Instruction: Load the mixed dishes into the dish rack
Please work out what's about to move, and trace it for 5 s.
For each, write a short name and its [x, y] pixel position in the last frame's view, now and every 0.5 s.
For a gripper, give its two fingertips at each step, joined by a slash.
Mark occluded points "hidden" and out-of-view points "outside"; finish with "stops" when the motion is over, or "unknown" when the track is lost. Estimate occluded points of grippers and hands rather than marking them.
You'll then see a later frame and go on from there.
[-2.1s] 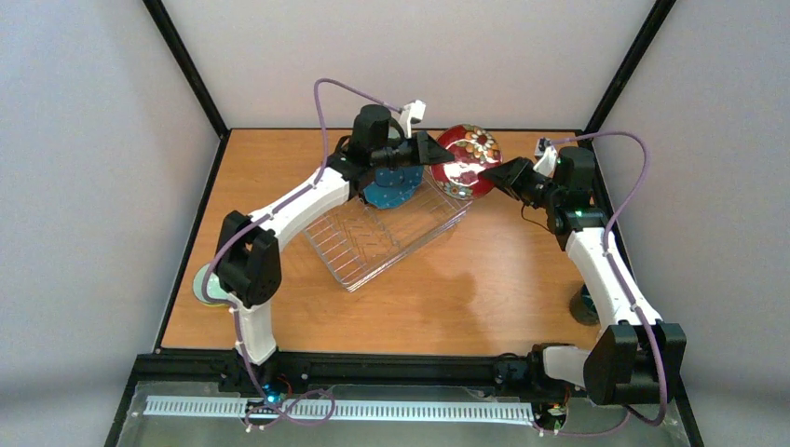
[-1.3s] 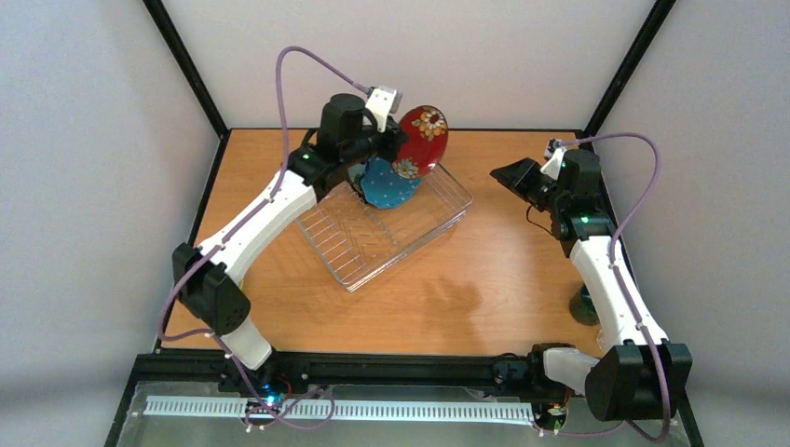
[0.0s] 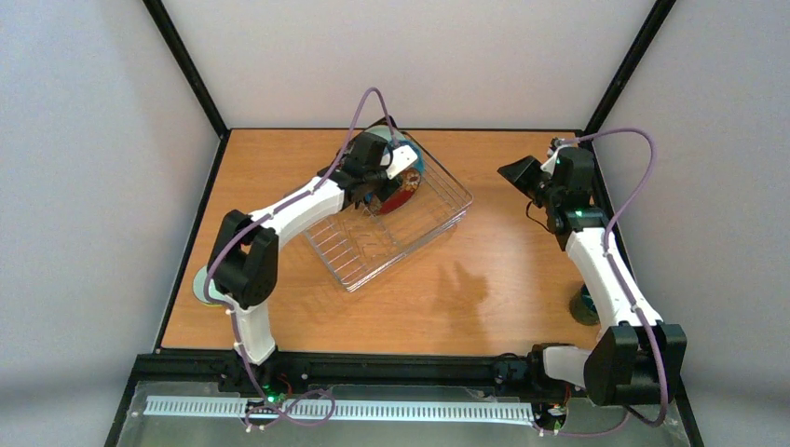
left gripper: [397, 186]/[391, 182] [399, 184]/[393, 179] [400, 185]/[394, 180] [400, 185]/[394, 180] [399, 184]/[392, 179] [397, 181]/[389, 176] [395, 178]/[386, 174] [402, 166]/[393, 169] [431, 192]/[424, 200] [436, 242]/[432, 247] [434, 252]/[431, 257]
right gripper: [497, 169]/[500, 174] [496, 170]/[499, 175] [495, 170]/[497, 175] [495, 170]/[497, 174] [495, 170]/[497, 175] [494, 171]/[497, 176] [494, 172]/[496, 177] [504, 178]/[507, 184] [535, 210]/[539, 217] [555, 252]/[563, 259] [555, 267]/[567, 272]

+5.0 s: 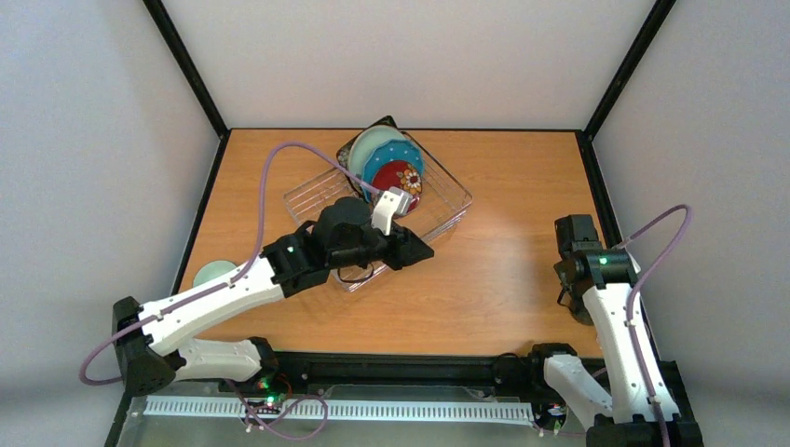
dark green mug: [588, 305] [588, 305] [588, 305] [588, 305] [587, 305] [580, 305] [564, 290] [527, 258] [495, 258] [481, 258] [481, 258]
left gripper: [434, 252]/[431, 257] [431, 253]/[428, 258] [430, 253]/[428, 258] [432, 253]/[430, 258] [432, 251]/[429, 256] [430, 250]/[427, 255] [432, 254]/[429, 259] [435, 261]/[432, 266] [435, 271]/[432, 276] [433, 283]/[428, 289] [431, 282]/[426, 288]
right gripper: [555, 267]/[567, 272] [570, 271]/[583, 274] [575, 279]/[591, 282] [577, 288]/[593, 292] [579, 289]/[590, 297] [576, 290]/[585, 297] [562, 275]/[570, 283] [523, 244]/[530, 252] [490, 244]/[496, 251] [475, 246]/[481, 253] [474, 245]/[483, 253]

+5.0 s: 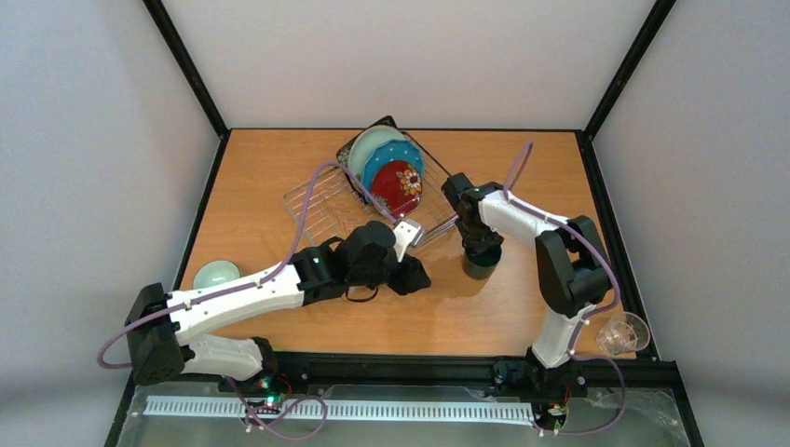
dark green mug: [481, 258] [481, 258] [481, 258] [481, 258] [481, 258] [481, 258] [481, 258] [480, 260] [476, 253] [471, 239] [466, 224]
left gripper: [431, 282]/[426, 288] [433, 286]/[425, 295] [456, 272]/[448, 284] [489, 249]/[476, 261] [489, 253]/[472, 262] [483, 252]/[465, 261] [481, 253]/[467, 262] [474, 256]/[466, 263] [469, 248]/[460, 254] [463, 234]/[454, 239] [457, 219]/[447, 225]
right gripper: [474, 245]/[483, 253] [476, 241]/[488, 249] [491, 230]/[504, 235] [517, 221]/[530, 226] [544, 204]/[555, 211] [552, 198]/[562, 205] stops

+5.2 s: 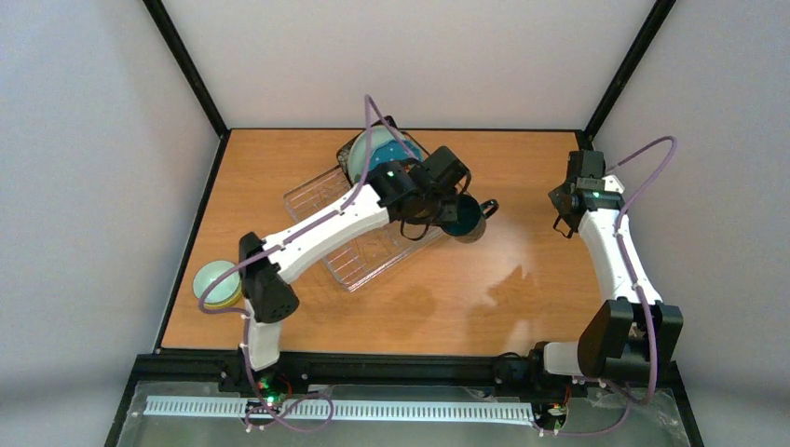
dark green mug: [464, 219] [416, 209] [368, 199] [326, 189] [318, 195] [313, 201] [314, 204] [315, 207] stops
left gripper: [454, 214]/[444, 219] [407, 204]/[397, 210] [359, 195]/[350, 201] [317, 185]/[309, 191] [311, 191]/[302, 198] [306, 197]/[298, 203] [308, 200]/[299, 206] [309, 203]/[300, 210] [309, 207]/[299, 214] [313, 207]/[297, 218] [311, 201]/[294, 212]
right gripper: [549, 194]/[559, 201] [548, 189]/[558, 196] [548, 184]/[557, 192] [546, 179]/[555, 186] [545, 178]/[555, 186] [544, 178]/[554, 185] [541, 179]/[551, 186] [539, 179]/[549, 186] [535, 178]/[545, 186] [532, 175]/[542, 182] [533, 170]/[543, 177]

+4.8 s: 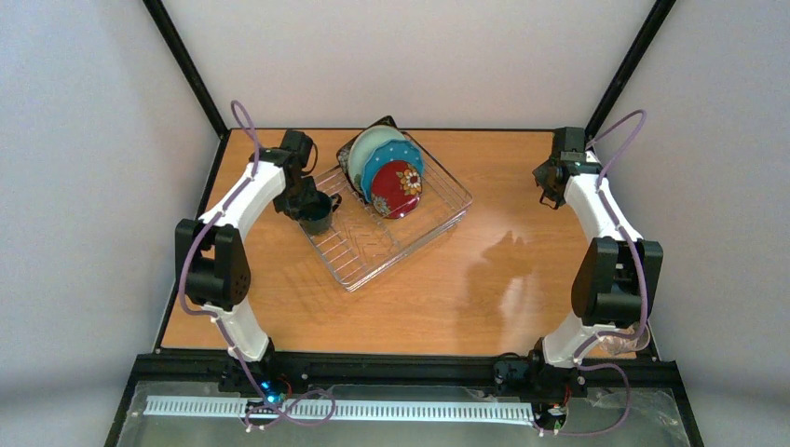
left gripper: [314, 207]/[296, 219] [306, 190]/[290, 201] [304, 184]/[290, 195] [346, 200]/[340, 210] [373, 219]/[371, 227] [375, 231]/[373, 237] [375, 236]/[373, 242] stops
right gripper: [532, 173]/[542, 180] [535, 165]/[544, 173] [532, 164]/[542, 172] [545, 192]/[555, 200] [557, 231]/[568, 237] [570, 263]/[582, 268] [592, 274]/[604, 280] [612, 282]/[625, 290] [619, 297]/[631, 306] [621, 312]/[632, 321] [621, 314]/[630, 322]

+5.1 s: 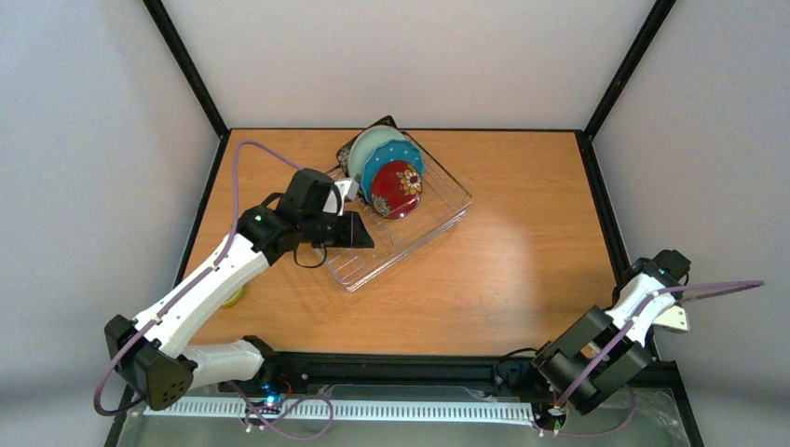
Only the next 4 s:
clear drinking glass: hidden hidden hidden [487, 267] [446, 275] [435, 276] stops
left gripper: [374, 242]/[372, 248] [375, 240]/[373, 246] [373, 239]/[370, 245] [370, 239]/[367, 245] [366, 240]/[364, 246] [364, 240]/[362, 246] [365, 240]/[362, 247] [367, 245]/[364, 251] [390, 256]/[386, 263]
right gripper: [621, 315]/[630, 322] [602, 290]/[611, 298] [535, 264]/[543, 271] [474, 255]/[482, 259] [429, 271]/[438, 270] [416, 276]/[427, 272] [411, 269]/[426, 265] [405, 256]/[418, 253] [439, 225]/[452, 226]

